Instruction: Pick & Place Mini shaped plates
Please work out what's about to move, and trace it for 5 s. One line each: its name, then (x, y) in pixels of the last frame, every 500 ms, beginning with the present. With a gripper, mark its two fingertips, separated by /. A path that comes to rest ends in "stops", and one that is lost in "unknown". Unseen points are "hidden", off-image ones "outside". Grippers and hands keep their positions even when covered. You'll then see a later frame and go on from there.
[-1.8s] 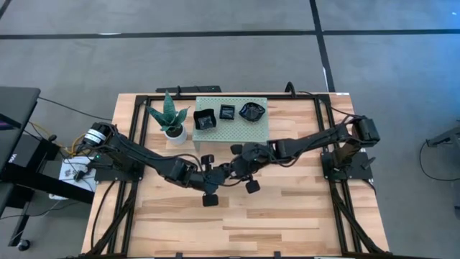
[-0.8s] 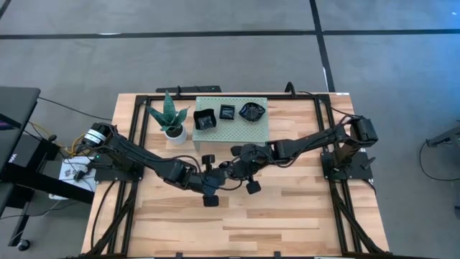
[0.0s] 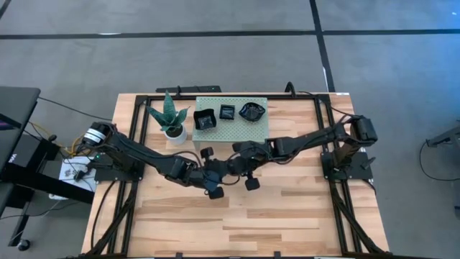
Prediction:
black leaf-shaped mini plate: (231, 168) (235, 160) (251, 134) (253, 116) (253, 113) (252, 110) stops
robot's left gripper: (226, 167)/(227, 173) (225, 163)/(227, 168) (225, 163)/(226, 168) (225, 163)/(226, 168) (224, 162)/(226, 168) (224, 162)/(226, 168) (225, 163)/(226, 168) (225, 163)/(226, 168) (225, 163)/(226, 168) (224, 163)/(226, 168) (195, 140)/(197, 146)
robot's right gripper: (230, 174)/(230, 174) (233, 171)/(233, 171) (251, 148)/(251, 148) (251, 124)/(251, 124) (251, 122)/(251, 122) (251, 121)/(251, 120) (250, 121)/(249, 117) (256, 119)/(255, 116) (260, 113)/(260, 113) (263, 118)/(263, 118) (288, 128)/(288, 127)

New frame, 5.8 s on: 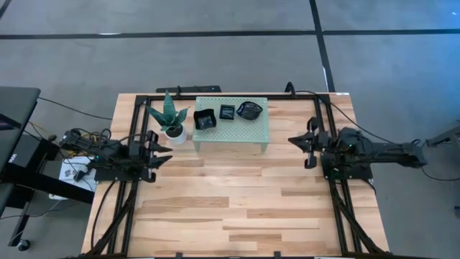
robot's left gripper: (173, 150)/(172, 156) (173, 151)/(173, 156) (174, 151)/(173, 157) (177, 153)/(177, 159) (181, 156)/(180, 162) stops

